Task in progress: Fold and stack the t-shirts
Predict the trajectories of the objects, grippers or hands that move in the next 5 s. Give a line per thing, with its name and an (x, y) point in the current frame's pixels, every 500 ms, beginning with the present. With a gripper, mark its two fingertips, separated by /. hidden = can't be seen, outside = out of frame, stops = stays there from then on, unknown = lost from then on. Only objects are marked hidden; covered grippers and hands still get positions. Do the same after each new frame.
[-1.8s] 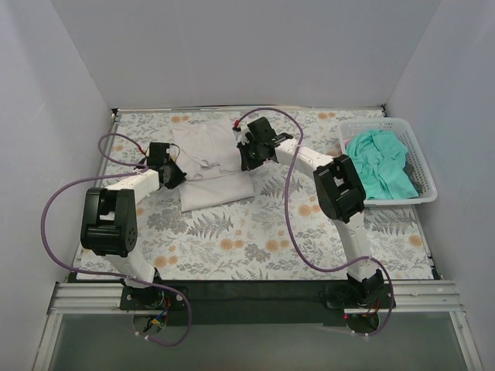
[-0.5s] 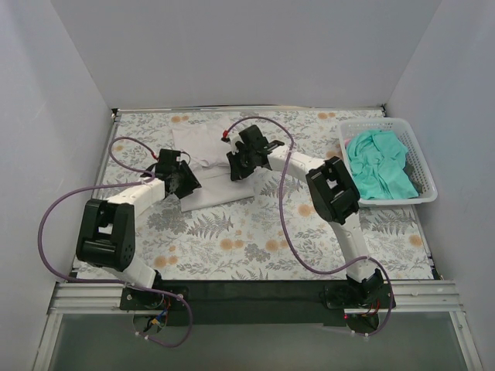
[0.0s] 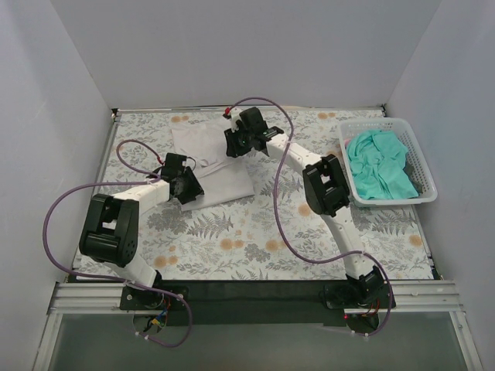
white t-shirt: (212, 163) (212, 163) (212, 163) (212, 163) (216, 167) (224, 177) (232, 186) stops
robot's left gripper: (194, 198)/(203, 192) (191, 181)/(200, 176) (184, 160)/(193, 155) (179, 173)/(190, 165) (188, 200)/(197, 193) (204, 227)/(214, 220) (213, 208)/(222, 203) (214, 197)/(220, 193) (212, 196)/(218, 191) (207, 188)/(216, 180) (211, 234)/(216, 231)
robot's right gripper: (227, 154)/(232, 151) (239, 159)/(246, 156) (244, 168)/(251, 164) (235, 176)/(241, 173) (239, 193)/(244, 191) (264, 223)/(269, 222) (251, 199)/(255, 197) (255, 190)/(259, 189) (257, 188)/(260, 188) (255, 189)/(259, 189) (239, 232)/(241, 231)

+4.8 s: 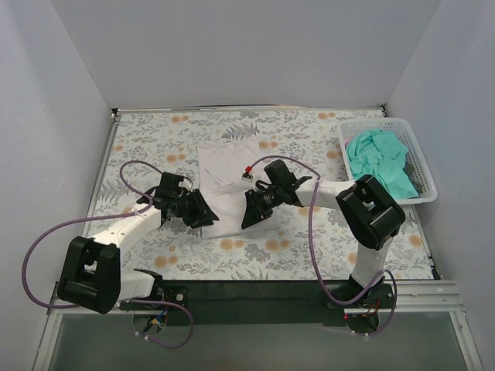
robot's left gripper: (213, 222)/(219, 217) (213, 239)/(216, 237) (211, 238)/(214, 236) (205, 228)/(211, 224) (202, 196)/(205, 193) (199, 200)/(203, 196) (188, 195)/(200, 187) (190, 233)/(206, 225) (197, 235)/(210, 230) (203, 234)/(206, 232) (203, 234)/(206, 233)
robot's right gripper: (241, 226)/(244, 225) (241, 234)/(242, 234) (262, 228)/(263, 228) (276, 220)/(277, 220) (264, 178)/(266, 178) (260, 180)/(261, 180) (268, 175)/(272, 175) (271, 213)/(284, 209) (271, 221)/(283, 218) (271, 224)/(282, 221) (270, 222)/(278, 219)

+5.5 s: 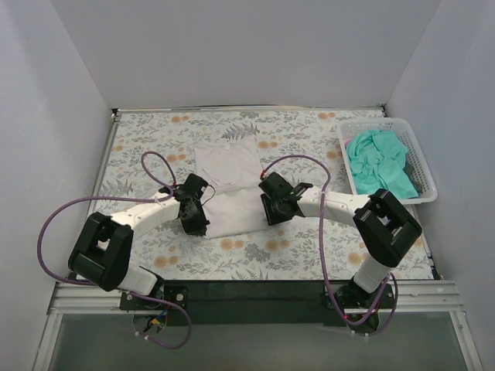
white t-shirt: (234, 189) (234, 191) (247, 215) (252, 219) (255, 218) (254, 216) (251, 213) (251, 211) (248, 208) stops
robot's left gripper: (203, 234)/(205, 233) (203, 233)/(206, 232) (208, 243)/(210, 242) (206, 237)/(209, 236) (214, 222)/(217, 221) (212, 210)/(215, 209) (212, 208)/(214, 206) (212, 206)/(214, 205) (212, 197)/(214, 196) (210, 197)/(212, 195) (203, 193)/(219, 181)
robot's right gripper: (270, 224)/(277, 221) (272, 226)/(273, 226) (296, 256)/(296, 256) (296, 240)/(297, 240) (299, 222)/(300, 222) (292, 209)/(293, 208) (286, 208)/(287, 208) (285, 205)/(286, 205) (281, 199)/(282, 199) (283, 196)/(284, 196) (280, 183)/(285, 182)

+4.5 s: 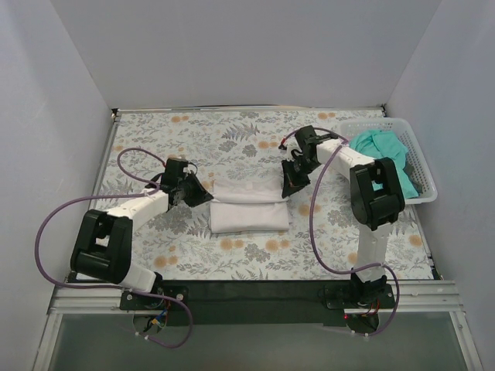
robot's left gripper: (210, 197)/(212, 196) (202, 191)/(219, 179) (219, 196)/(228, 192) (218, 185)/(228, 178) (216, 192)/(232, 182) (217, 223)/(221, 219) (213, 201)/(222, 193) (214, 192)/(219, 187) (210, 184)/(219, 176) (213, 200)/(217, 196) (203, 195)/(217, 182)
robot's right gripper: (283, 196)/(284, 196) (281, 181)/(286, 180) (269, 195)/(271, 194) (273, 179)/(275, 179) (266, 196)/(270, 196) (272, 223)/(274, 223) (269, 191)/(271, 191) (268, 183)/(270, 184) (272, 175)/(274, 175) (275, 198)/(277, 198) (281, 188)/(285, 188)

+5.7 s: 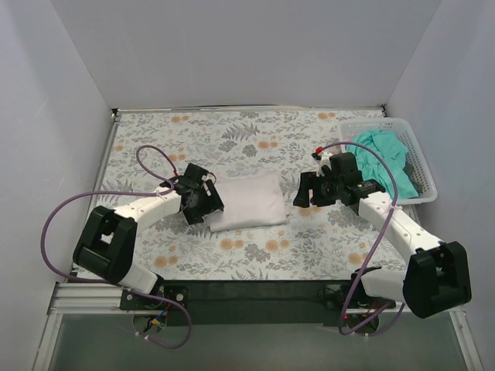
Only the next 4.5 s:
white t-shirt: (247, 202) (226, 196) (205, 189) (170, 180) (136, 171) (127, 169) stops
robot's left gripper: (203, 220)/(222, 209) (215, 217)/(222, 213) (193, 196)/(196, 195) (140, 181)/(143, 180) (105, 171)/(108, 170) (89, 171)/(105, 168) (101, 146)/(126, 130) (105, 150)/(130, 130) (113, 196)/(138, 177) (113, 192)/(133, 172)
robot's right gripper: (294, 202)/(309, 201) (306, 195)/(328, 193) (309, 196)/(331, 192) (308, 194)/(330, 190) (303, 194)/(325, 190) (301, 190)/(323, 187) (309, 184)/(336, 180) (336, 176)/(369, 175) (355, 177)/(391, 179) (357, 176)/(393, 178)

